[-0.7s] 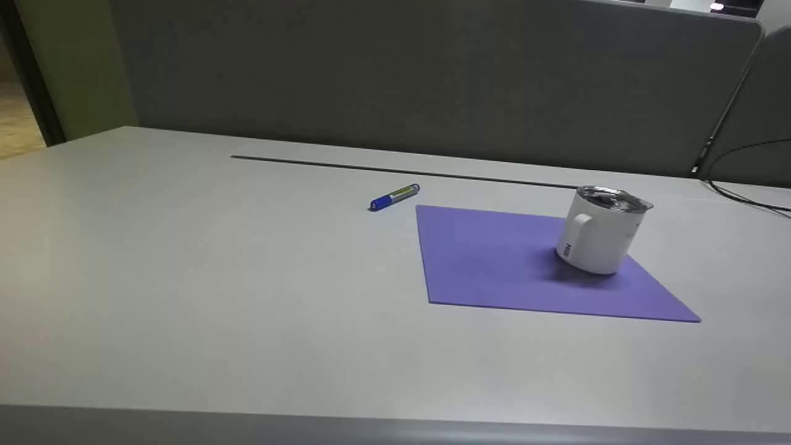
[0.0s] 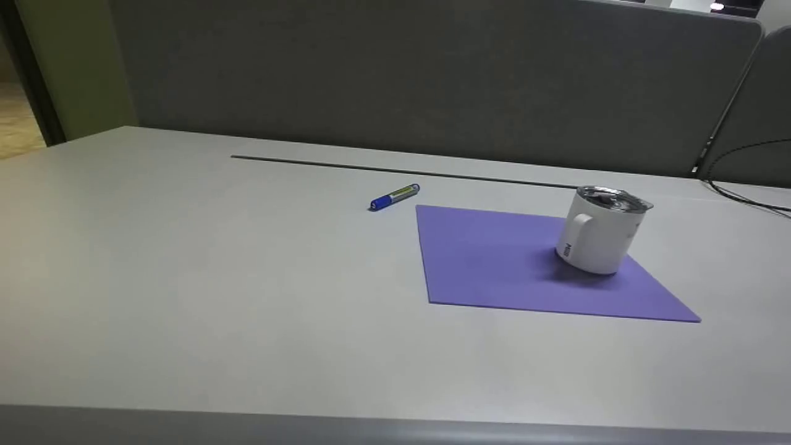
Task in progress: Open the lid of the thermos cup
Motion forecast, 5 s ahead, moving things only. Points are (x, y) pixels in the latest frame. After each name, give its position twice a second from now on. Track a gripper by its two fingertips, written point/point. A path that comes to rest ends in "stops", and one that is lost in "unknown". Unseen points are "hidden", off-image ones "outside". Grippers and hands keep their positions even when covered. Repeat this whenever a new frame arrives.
black two-finger gripper: outside (667, 16)/(709, 14) (644, 73)/(662, 74) (631, 107)/(638, 109) (618, 136)/(625, 138) (601, 172)/(608, 173) (592, 194)/(598, 195) (597, 198)/(603, 199) (609, 195)/(615, 197) (594, 199)/(601, 200) (593, 193)/(599, 194)

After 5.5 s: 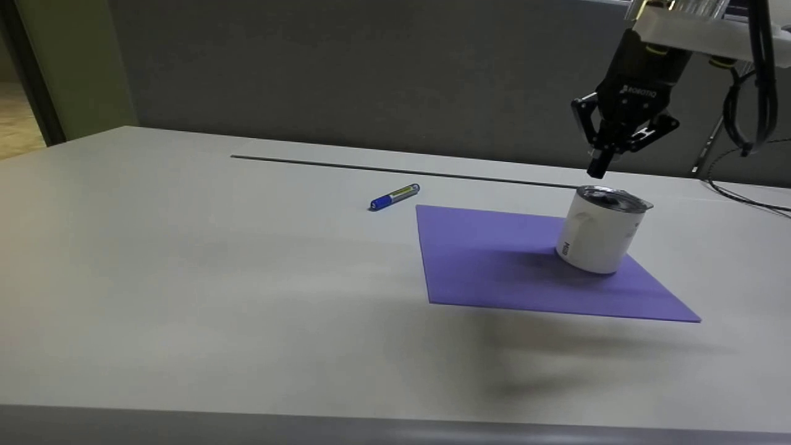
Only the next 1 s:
black two-finger gripper: (592, 176)/(598, 177) (591, 153)/(621, 158) (590, 130)/(644, 140)

